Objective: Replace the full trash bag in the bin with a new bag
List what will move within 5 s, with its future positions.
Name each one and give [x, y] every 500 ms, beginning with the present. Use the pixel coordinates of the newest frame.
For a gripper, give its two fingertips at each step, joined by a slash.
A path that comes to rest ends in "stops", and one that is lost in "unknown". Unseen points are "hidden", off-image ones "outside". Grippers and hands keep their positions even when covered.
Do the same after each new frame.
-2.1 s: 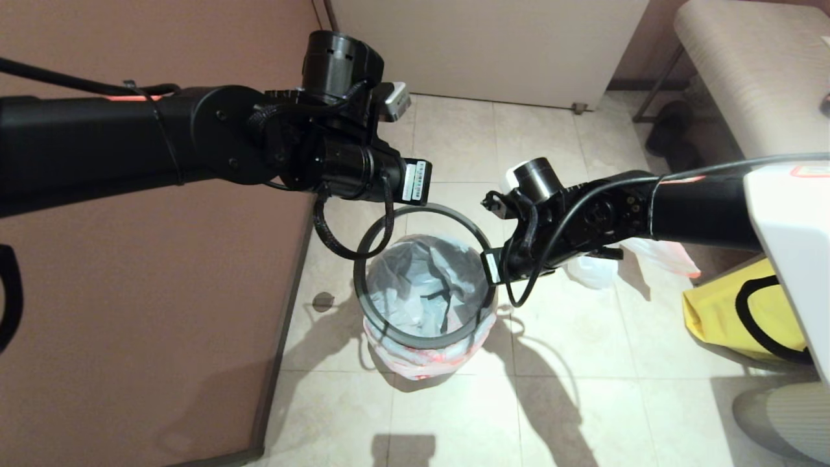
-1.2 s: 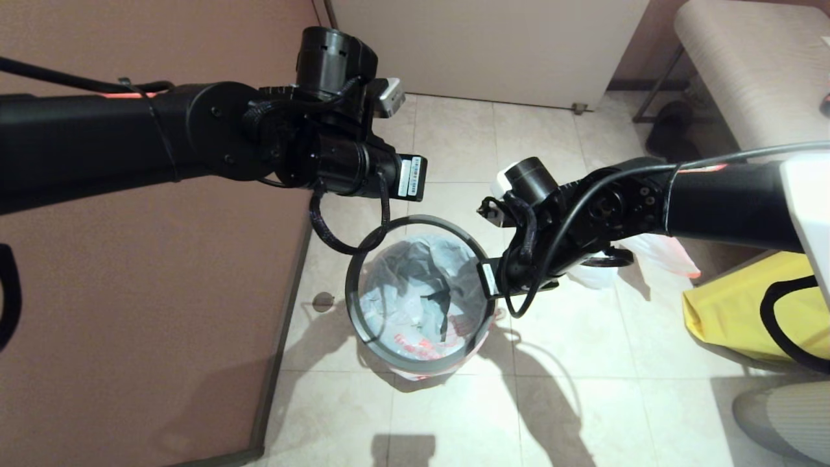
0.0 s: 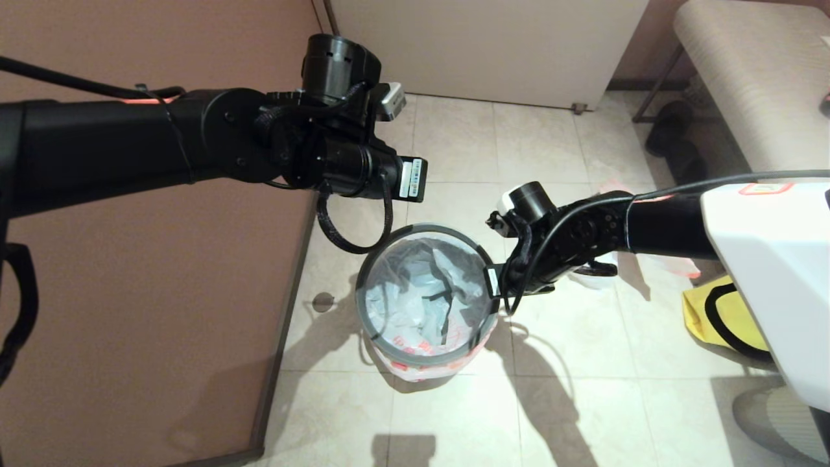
gray bin rim ring: [428, 294] [423, 308] [419, 305] [416, 306] [412, 308] [409, 310] [409, 312] [409, 314] [412, 315] [419, 316] [423, 315]
trash bin with white liner: [427, 307] [423, 318] [419, 317] [416, 318] [413, 320] [410, 322] [410, 323] [410, 325] [412, 326] [419, 326] [423, 326]
robot's left gripper: [412, 184]/[413, 184] [414, 187]/[415, 187] [412, 188]/[413, 188] [410, 187]/[411, 187] [389, 210]/[389, 210] [377, 239]/[377, 240] [360, 261]/[361, 261] [355, 270]/[356, 270] stops
robot's right gripper: [496, 291]/[497, 291] [488, 299]/[490, 298] [484, 297]/[486, 297] [482, 303]/[483, 302] [479, 302]/[481, 301] [478, 299]/[479, 299] [477, 303]/[478, 303] [475, 304]/[476, 303] [476, 304]/[477, 304] [478, 305]/[479, 304] [471, 310]/[492, 303]

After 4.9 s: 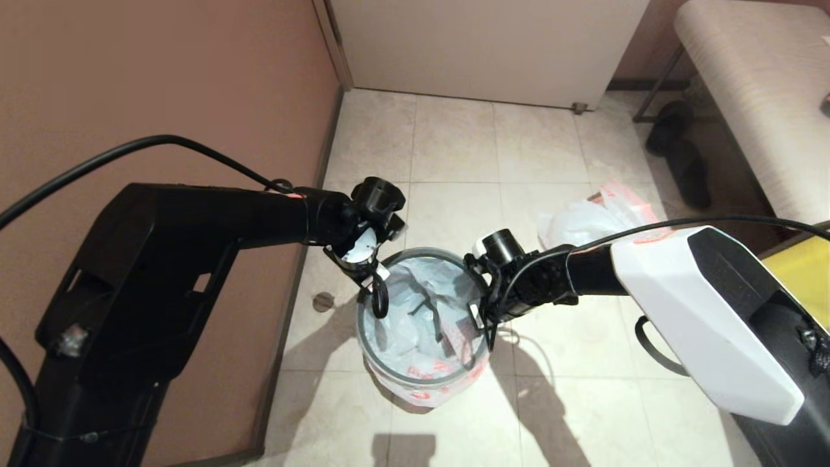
robot's left gripper: [356, 270]/[357, 271] [356, 269]/[357, 269] [360, 245]/[361, 245] [359, 247]/[360, 247] [344, 268]/[345, 269] [357, 277]/[357, 278] [349, 281]/[350, 282] [360, 275]/[360, 275] [365, 280]/[366, 280] [370, 272]/[371, 273] [365, 213]/[366, 213]
robot's right gripper: [476, 310]/[490, 306] [464, 310]/[498, 298] [464, 296]/[500, 286] [482, 280]/[483, 280] [482, 288]/[483, 288] [483, 298]/[484, 297] [484, 302]/[485, 302] [484, 305]/[485, 305] [484, 307]/[485, 306] [485, 303]/[486, 302] [544, 246]/[545, 246]

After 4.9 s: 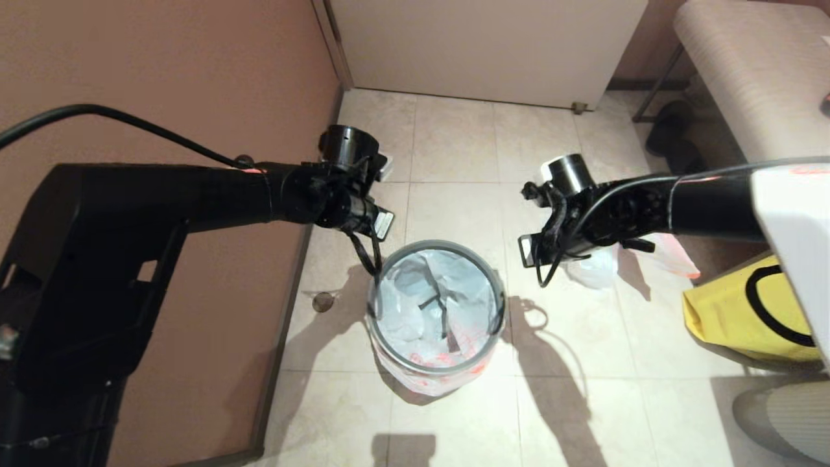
gray bin rim ring: [436, 307] [408, 309] stops
trash bin with white liner: [433, 318] [408, 320] stops
robot's left gripper: [368, 219]/[369, 220] [353, 188]/[354, 188] [316, 190]/[318, 190] [212, 176]/[213, 177] [100, 191]/[102, 191] outside outside outside outside outside outside
robot's right gripper: [535, 255]/[537, 255] [600, 204]/[601, 204] [674, 197]/[675, 197] [774, 207]/[777, 207] outside outside outside outside outside outside outside

